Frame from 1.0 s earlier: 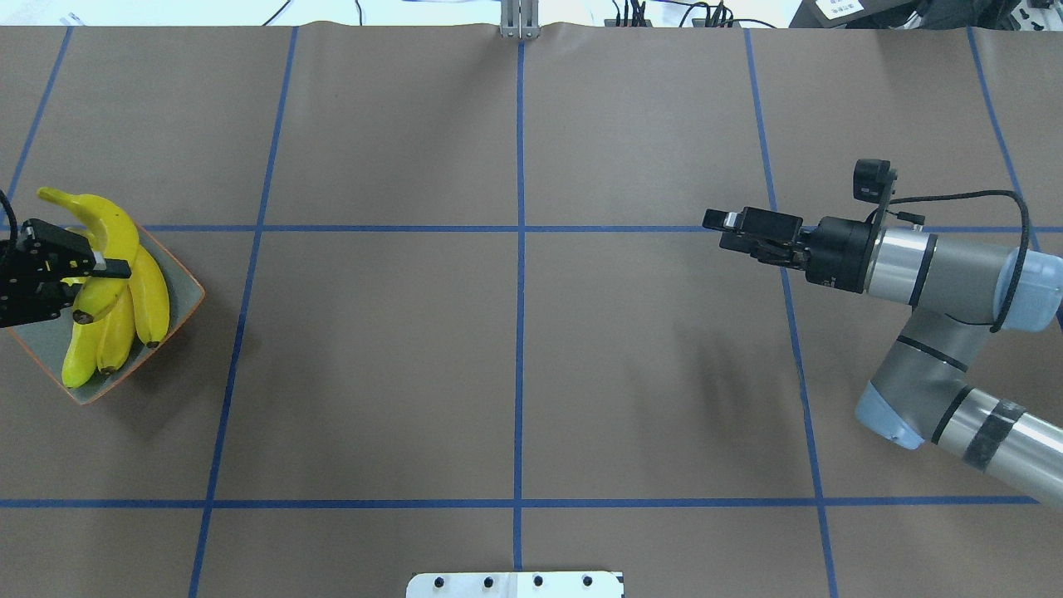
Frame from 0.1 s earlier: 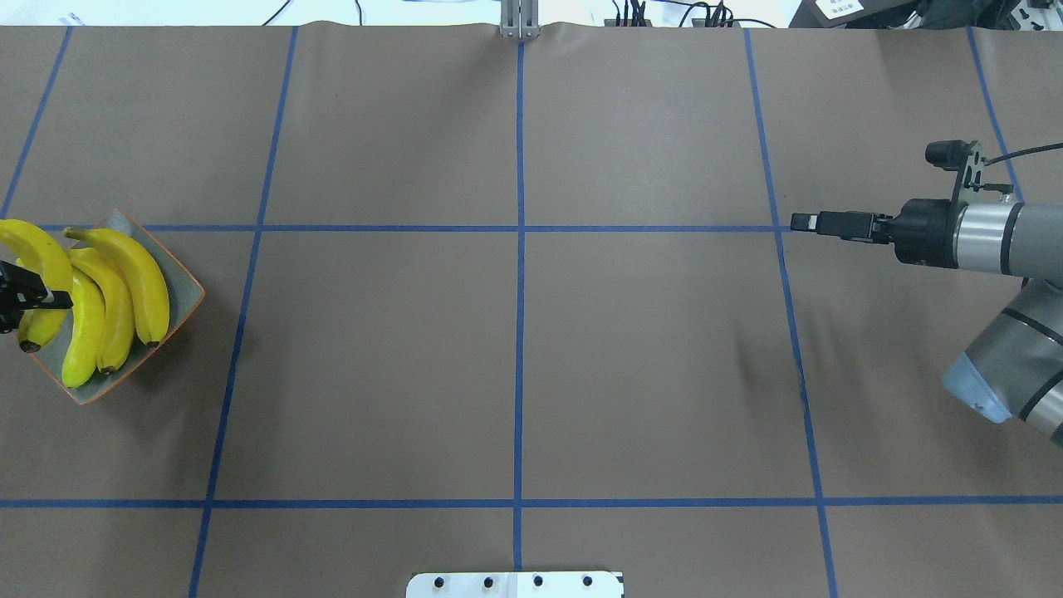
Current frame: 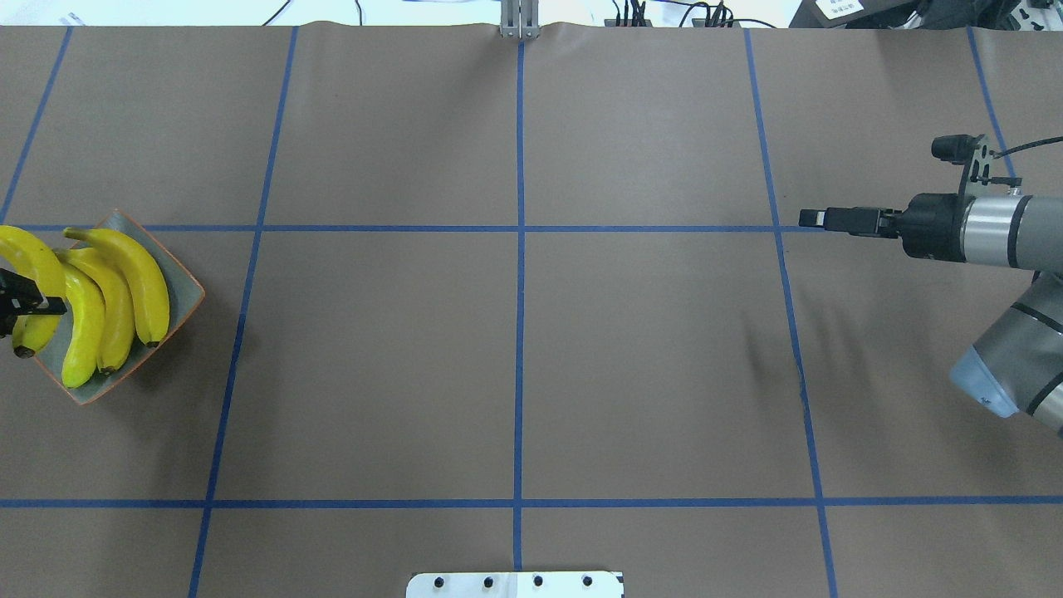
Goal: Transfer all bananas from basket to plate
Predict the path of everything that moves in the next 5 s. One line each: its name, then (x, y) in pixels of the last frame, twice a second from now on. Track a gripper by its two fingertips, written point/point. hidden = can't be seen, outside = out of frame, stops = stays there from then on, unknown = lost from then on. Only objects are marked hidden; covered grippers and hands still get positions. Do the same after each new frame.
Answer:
yellow banana: (33, 281) (21, 299) (9, 317) (4, 328) (19, 319) (36, 310) (48, 315) (58, 313) stops
robot's left gripper: (40, 324)/(61, 308) outside/(22, 340) outside/(14, 354) outside/(22, 352) (18, 359)/(44, 343) (37, 351)/(62, 335) (44, 350)/(74, 333) (14, 356)/(74, 328) outside/(36, 308) outside outside
robot's right gripper: (801, 217)/(834, 220) (817, 212)/(853, 212) (846, 195)/(886, 195) (894, 183)/(938, 175) (910, 180)/(955, 170) (916, 177)/(960, 168) (922, 174)/(966, 166) (946, 164)/(990, 158) (983, 158)/(1027, 155) (1036, 181)/outside outside

